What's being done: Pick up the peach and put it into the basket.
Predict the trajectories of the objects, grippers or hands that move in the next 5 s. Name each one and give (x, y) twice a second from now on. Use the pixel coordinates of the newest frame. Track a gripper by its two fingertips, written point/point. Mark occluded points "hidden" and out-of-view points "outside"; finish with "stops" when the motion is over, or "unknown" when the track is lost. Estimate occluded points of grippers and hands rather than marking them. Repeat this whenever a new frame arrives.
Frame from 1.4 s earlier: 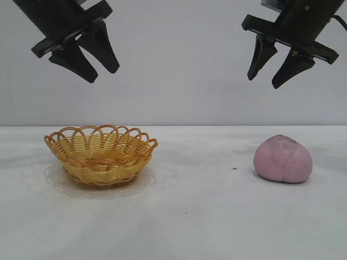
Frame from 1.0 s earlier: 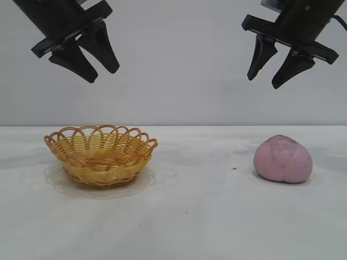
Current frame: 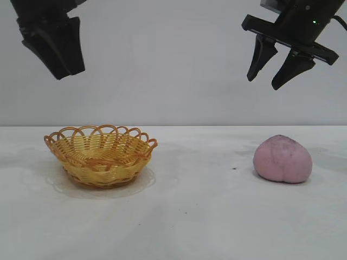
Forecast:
yellow wicker basket: (101, 156) (101, 156) (100, 156) (110, 152) (138, 82) (161, 82) (165, 113) (175, 135) (178, 155) stops
robot's left gripper: (67, 80)/(77, 78) (75, 113)/(83, 111) (85, 137)/(92, 138) (83, 149)/(84, 149) (98, 76)/(98, 76) (109, 82)/(109, 82) (117, 123)/(117, 123) (130, 149)/(130, 149) (128, 156)/(148, 141) (120, 150)/(148, 130) (50, 103)/(74, 100)

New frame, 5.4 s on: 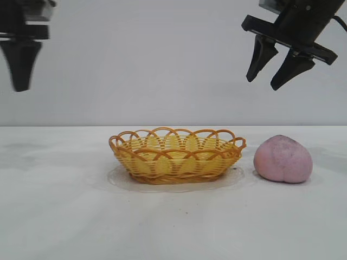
robot's left gripper: outside/(13, 93) outside outside stops
robot's right gripper: (251, 84)/(266, 90) (251, 84)/(266, 90) (251, 84)/(266, 90) (251, 85)/(266, 90) (251, 86)/(266, 92) (251, 87)/(266, 93) (250, 88)/(265, 93) (272, 83)/(287, 88) (280, 90)/(301, 91) (275, 125)/(296, 125) (290, 157)/(293, 157)

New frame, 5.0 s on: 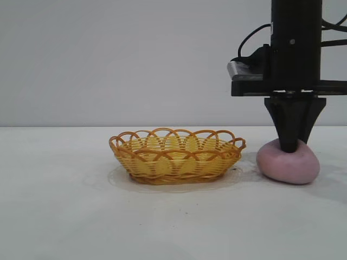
pink peach: (288, 161) (294, 127) (239, 90) (194, 123) (185, 142) stops
robot's right gripper: (293, 157)/(294, 157) (290, 117)/(290, 117) (245, 76)/(245, 76) (194, 113)/(194, 113) (178, 128)/(197, 129) (194, 92)/(215, 92) (283, 80)/(304, 79) outside outside outside outside

